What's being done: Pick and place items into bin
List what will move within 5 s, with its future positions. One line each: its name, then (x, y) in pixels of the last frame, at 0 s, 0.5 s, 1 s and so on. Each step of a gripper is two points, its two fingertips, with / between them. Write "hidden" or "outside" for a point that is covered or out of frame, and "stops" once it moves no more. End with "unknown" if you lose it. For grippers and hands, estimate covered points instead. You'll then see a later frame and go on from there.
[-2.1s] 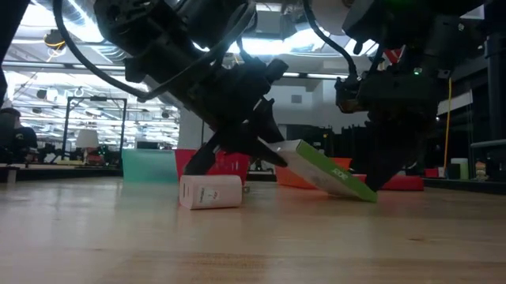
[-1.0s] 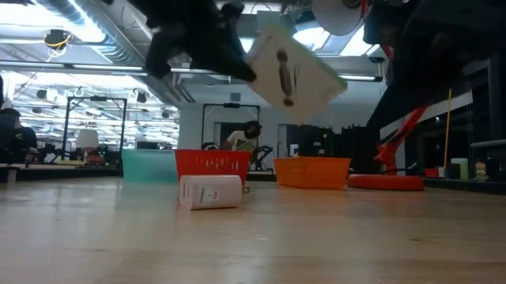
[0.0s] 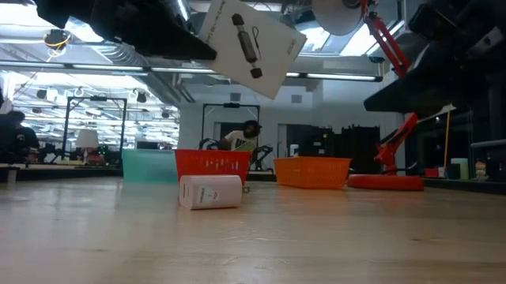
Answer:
white and green product box: (250, 46) (235, 71) (218, 91) (209, 107) (208, 118) (208, 125) (210, 128) (212, 138) (211, 145) (212, 161) (212, 161)
robot's left gripper: (217, 56)/(215, 56) (215, 69)/(216, 68) (197, 78)/(199, 77) (193, 98)/(195, 98) (193, 109)/(195, 109) (191, 115)/(193, 116) (193, 115)/(195, 117) (199, 115)/(204, 118) (208, 112)/(212, 114) (217, 102)/(219, 105) (207, 68)/(208, 68)
robot's right gripper: (364, 116)/(364, 116) (365, 119)/(365, 119) (357, 121)/(357, 121) (347, 127)/(347, 127) stops

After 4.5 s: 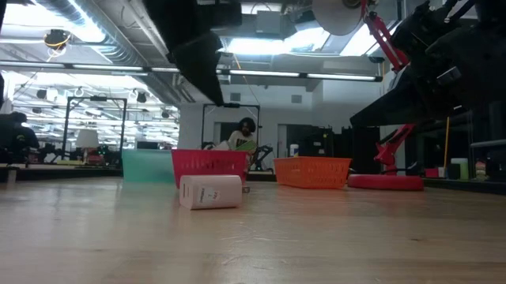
pink wall charger: (211, 192) (211, 192) (211, 192) (211, 192) (211, 192) (211, 192) (209, 187) (207, 183) (206, 178) (196, 128) (187, 79)
robot's left gripper: (217, 102)/(219, 105) (207, 68)/(208, 68) (194, 42)/(194, 41) (178, 74)/(171, 62) (182, 145)/(184, 137) (192, 181)/(200, 182) (197, 189)/(205, 190) (202, 193)/(209, 195) (198, 181)/(198, 185) (189, 108)/(186, 102) (182, 82)/(176, 70)
robot's right gripper: (350, 132)/(350, 132) (349, 129)/(349, 129) (351, 116)/(351, 116) (353, 117)/(353, 117) (353, 119)/(353, 119) (354, 121)/(354, 121) (354, 122)/(354, 122) (355, 122)/(355, 122) (355, 124)/(355, 124) (358, 131)/(358, 131) (356, 128)/(356, 128)

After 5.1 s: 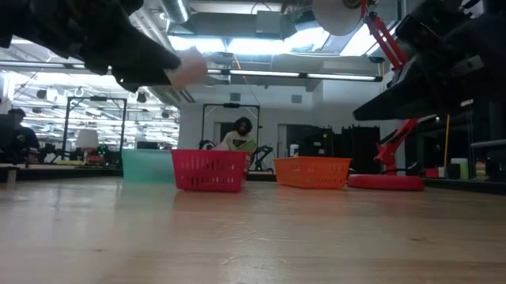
pink wall charger: (185, 69) (205, 49) (219, 36) (226, 29) (231, 16) (229, 6) (234, 3) (235, 4) (233, 4) (233, 11) (233, 20)
robot's left gripper: (184, 78)/(178, 66) (208, 65)/(205, 53) (218, 48)/(214, 36) (227, 45)/(224, 31) (234, 29)/(227, 13) (234, 11)/outside (239, 9)/outside (238, 8)/outside (238, 5)/outside (240, 18)/outside (218, 22)/(212, 3)
robot's right gripper: (354, 126)/(354, 126) (337, 120)/(337, 120) (326, 81)/(323, 90) (303, 45)/(299, 62) (266, 25)/(267, 41) outside/(253, 22) outside/(247, 20) outside/(230, 8) outside/(230, 8) outside/(230, 11) (229, 10)/(230, 23)

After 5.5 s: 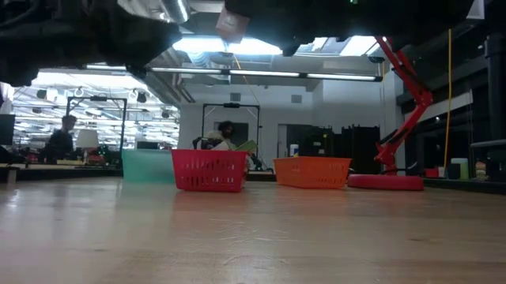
pink wall charger: (233, 24) (232, 37) (232, 44) (240, 62) (272, 87) (305, 109) (318, 137) hidden hidden hidden hidden
robot's left gripper: (181, 34)/(178, 28) (172, 31)/(172, 31) (161, 46)/(161, 46) (148, 41)/(148, 41) (136, 52)/(136, 52) (135, 59)/(134, 59) stops
robot's right gripper: (229, 15)/(230, 28) (227, 34)/(229, 45) (227, 39)/(229, 50) (230, 60)/(233, 69) (263, 88)/(266, 94) (301, 114)/(309, 118) (308, 143)/(318, 145) (308, 159)/(320, 160) (304, 154)/(318, 155) (305, 119)/(306, 119) (335, 67)/(335, 67)

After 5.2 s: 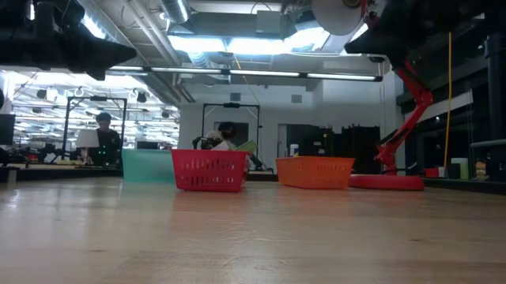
robot's left gripper: (136, 54)/(135, 54) (136, 58)/(136, 58) (138, 61)/(138, 61) (139, 72)/(139, 72) stops
robot's right gripper: (345, 55)/(345, 55) (368, 65)/(368, 65) (407, 60)/(407, 60) (414, 65)/(414, 65) (409, 75)/(409, 75) (409, 76)/(409, 76) (410, 75)/(410, 75) (445, 55)/(444, 55) (448, 55)/(448, 55) stops

